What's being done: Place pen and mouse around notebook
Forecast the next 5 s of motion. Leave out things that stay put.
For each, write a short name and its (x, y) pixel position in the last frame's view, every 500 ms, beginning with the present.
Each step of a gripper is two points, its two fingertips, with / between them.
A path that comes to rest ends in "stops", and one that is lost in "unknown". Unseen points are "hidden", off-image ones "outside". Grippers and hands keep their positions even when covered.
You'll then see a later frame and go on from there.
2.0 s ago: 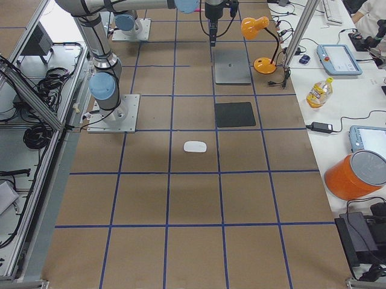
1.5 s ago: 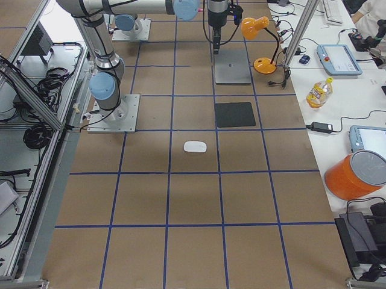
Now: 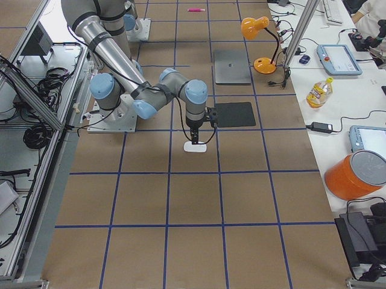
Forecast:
white computer mouse: (195, 146) (195, 146) (195, 146) (200, 143) (206, 140) (216, 130) (226, 120) (234, 111) stops
robot's left gripper: outside outside outside outside outside/(194, 2) (194, 1)/(194, 6) (193, 4)/(193, 9) (193, 6)/(193, 10) (193, 7)/(193, 11) (193, 8)/(193, 10) (196, 6)/(196, 7)
robot's right gripper: (193, 128)/(194, 144) (192, 139)/(193, 154) (192, 141)/(193, 155) (193, 143)/(193, 153) (202, 137)/(202, 147) (223, 114)/(223, 123) (231, 107)/(231, 115) (232, 108)/(233, 117) (231, 95)/(232, 107) (224, 62)/(223, 75) (212, 38)/(209, 50)

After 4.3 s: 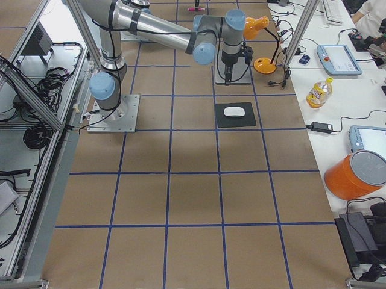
pink pen: (196, 10) hidden hidden hidden hidden (209, 40) (207, 46) (202, 54) (200, 60) (199, 62) (198, 64)
robot's left gripper: (193, 8)/(193, 10) (195, 7)/(195, 8) (202, 5)/(202, 6) (206, 12)/(207, 14) (209, 20)/(210, 21) (209, 32)/(211, 33) (205, 44)/(207, 45) (199, 53)/(202, 53) (197, 59)/(200, 60) (196, 62)/(199, 63) (195, 63)/(200, 63)
robot's right gripper: (227, 72)/(227, 85) (215, 43)/(213, 55) (210, 35)/(208, 47) (215, 32)/(213, 44) stops

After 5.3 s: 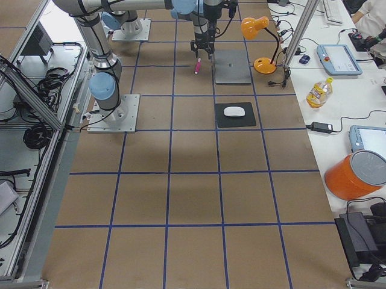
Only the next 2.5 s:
robot's left gripper: (196, 56)/(207, 58) (203, 40)/(214, 44) (209, 21)/(217, 26) outside/(212, 3) outside outside

